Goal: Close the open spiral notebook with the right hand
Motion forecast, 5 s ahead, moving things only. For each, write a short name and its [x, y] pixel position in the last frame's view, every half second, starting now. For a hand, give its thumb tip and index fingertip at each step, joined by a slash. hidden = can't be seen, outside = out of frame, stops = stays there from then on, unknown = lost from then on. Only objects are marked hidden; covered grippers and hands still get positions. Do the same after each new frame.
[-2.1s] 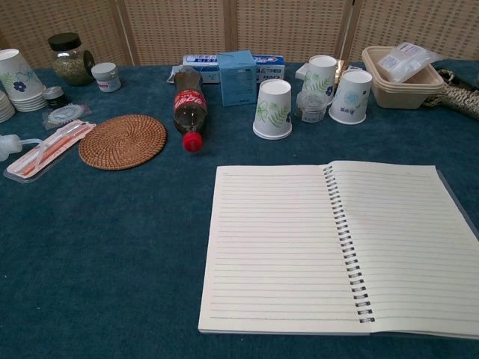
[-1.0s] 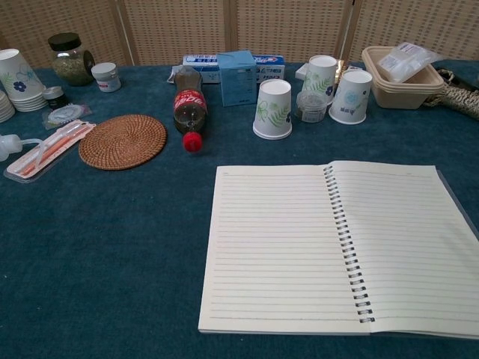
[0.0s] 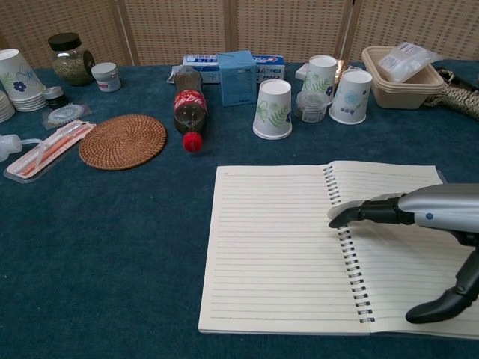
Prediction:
lined spiral notebook: [347, 248] [348, 248] [357, 251] [379, 259] [392, 264] [394, 265] [399, 267] [413, 272] [417, 274] stops
right robot hand: [407, 317]/[329, 225] [441, 336]/[360, 244] [475, 356]/[402, 267] [478, 358]/[436, 283] [478, 346]/[427, 265] [478, 341]/[412, 253] [478, 356]/[435, 278] [478, 358]/[463, 292] outside outside outside

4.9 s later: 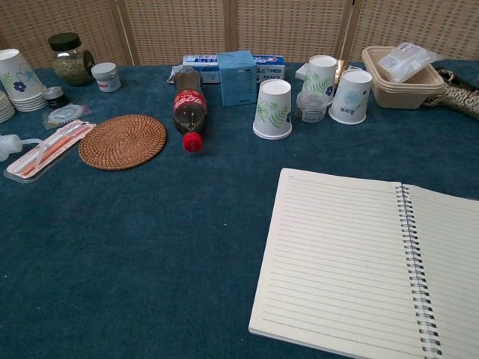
lined spiral notebook: [417, 274] [417, 274] [417, 274] [417, 274] [409, 272] [399, 266] [389, 258] [376, 242] [362, 238] [330, 243] [318, 253]
right robot hand: outside outside outside outside outside outside outside outside [466, 206]/[454, 75] [371, 236]/[350, 101] [356, 252]/[313, 136]

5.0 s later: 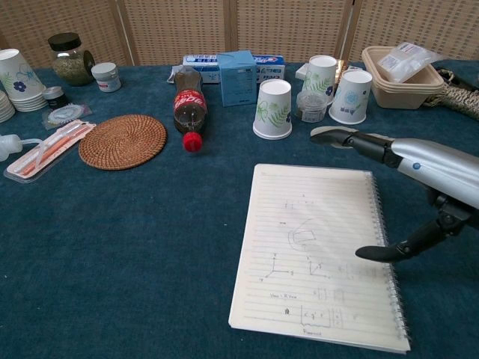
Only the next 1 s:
right robot hand: [356, 253]/[311, 138] [444, 214]/[402, 108] outside

